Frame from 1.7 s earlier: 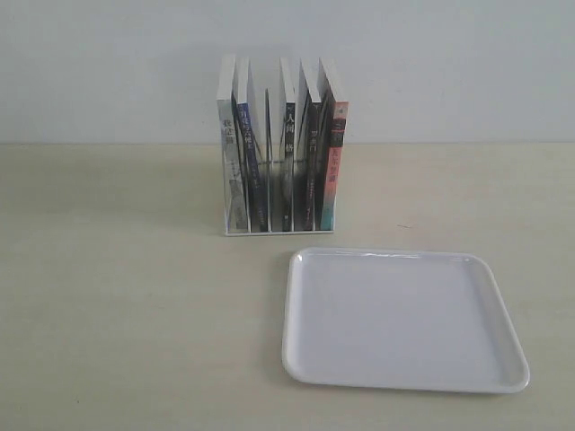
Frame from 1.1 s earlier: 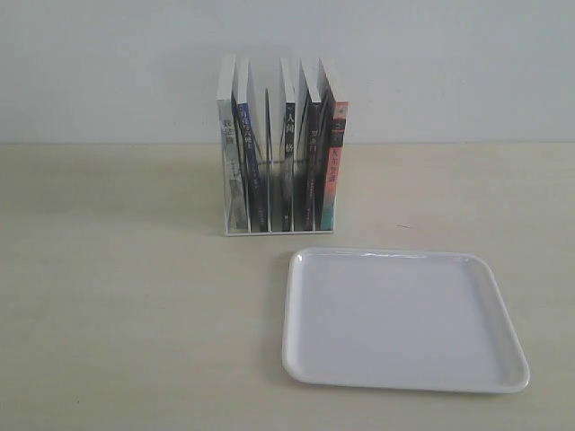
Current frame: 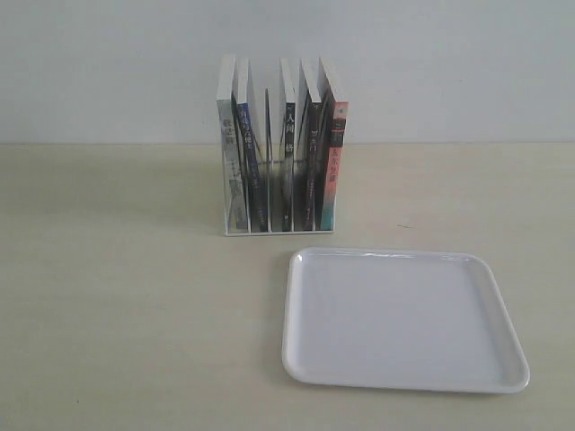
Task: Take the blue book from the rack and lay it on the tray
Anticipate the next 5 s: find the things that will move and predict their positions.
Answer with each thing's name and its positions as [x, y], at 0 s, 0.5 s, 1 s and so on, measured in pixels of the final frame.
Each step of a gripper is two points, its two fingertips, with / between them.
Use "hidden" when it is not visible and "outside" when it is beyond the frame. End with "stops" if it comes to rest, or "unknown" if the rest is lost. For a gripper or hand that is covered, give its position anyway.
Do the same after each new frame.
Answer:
blue book: [252, 149] [252, 149] [252, 149] [252, 149] [252, 149] [252, 149] [252, 149] [252, 149] [252, 149] [255, 149] [267, 148]
robot's right gripper: outside outside outside [424, 17]/[424, 17] [315, 57]/[315, 57] [296, 84]/[327, 82] [293, 77]/[324, 75] [293, 80]/[324, 79] [290, 91]/[320, 90] [299, 85]/[329, 87] [301, 92]/[331, 95]

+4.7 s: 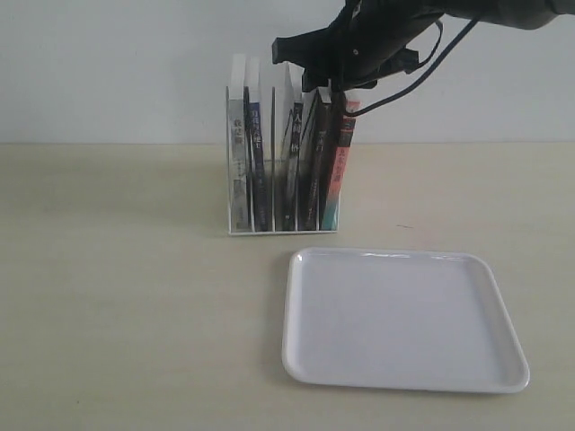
blue book: [257, 149] [273, 147] [261, 149] [254, 149] stops
dark brown book: [315, 147] [317, 147] [312, 125] [310, 98] [311, 90] [312, 93] [312, 96] [311, 100] [310, 124] [310, 135] [311, 147]
robot's right gripper: [304, 86]/[334, 87] [306, 116]/[327, 117] [313, 106]/[322, 107] [315, 38]/[324, 39] [314, 43]/[323, 43] [314, 44]/[324, 44] [315, 48]/[325, 48] [315, 48]/[325, 48] [308, 90]/[317, 89] [294, 89]/[321, 86] [308, 43]/[342, 39]

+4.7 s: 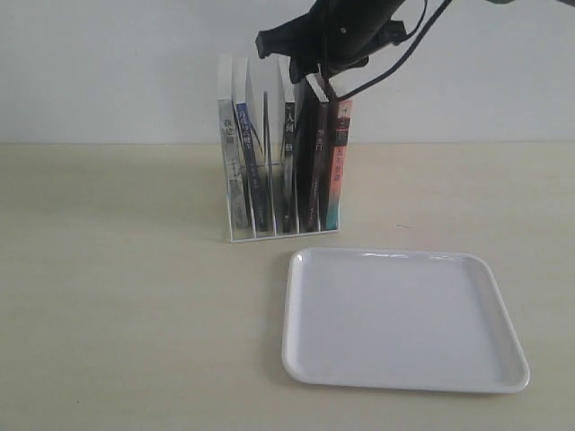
red and teal book: [334, 147] [334, 147] [334, 147] [334, 147] [334, 147] [334, 147] [334, 147] [336, 137] [338, 119] [340, 102] [341, 107]
robot's right gripper: [293, 75]/[324, 72] [335, 61]/[369, 54] [341, 72]/[375, 64] [326, 74]/[359, 69] [327, 84]/[359, 77] [330, 80]/[353, 75] [326, 96]/[355, 90] [332, 99]/[346, 96] [339, 68]/[353, 65] [345, 25]/[361, 23] [340, 23]/[356, 21]

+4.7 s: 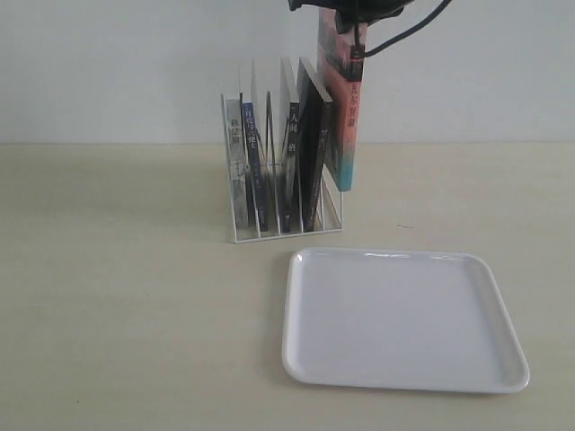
red and teal book: [341, 95] [340, 115] [339, 135] [339, 147] stops
robot's right gripper: [342, 25]/[358, 23] [335, 42]/[350, 39] [325, 77]/[340, 73] [327, 65]/[366, 57] [294, 48]/[337, 47] [204, 73]/[250, 69] [219, 83]/[245, 79] [237, 106]/[260, 99] [249, 101]/[272, 96] [240, 116]/[264, 112] [231, 124]/[269, 117]

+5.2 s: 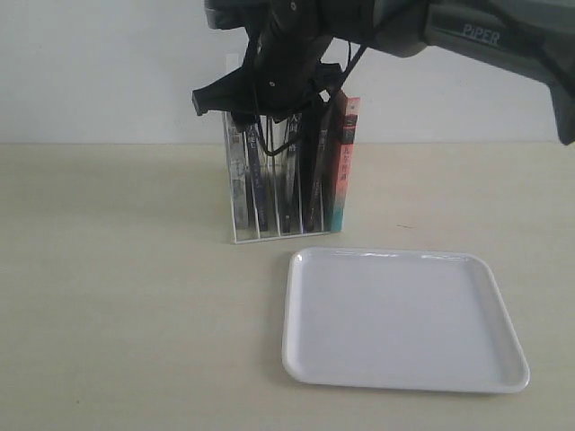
blue book: [254, 149] [262, 149] [269, 148] [270, 146] [269, 91] [273, 47] [285, 20] [373, 11] [507, 31] [570, 144] [570, 171]
robot's right gripper: [239, 125]/[275, 117] [246, 109]/[282, 101] [259, 111]/[287, 106] [267, 109]/[276, 107] [272, 38]/[282, 37] outside outside outside outside outside [498, 137]/[510, 126]

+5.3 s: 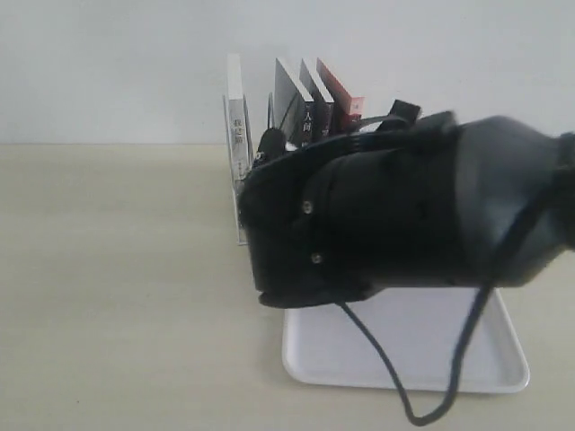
blue book: hidden [420, 266] [428, 270] [420, 296] stops
white tray: [401, 320] [401, 324] [400, 330] stops
robot's right gripper: [387, 196]/[391, 184] [361, 240]/[366, 229] [366, 258]/[372, 246] [330, 302]/[349, 263] [273, 236]/[275, 231] [472, 131]/[473, 131] outside outside outside outside outside

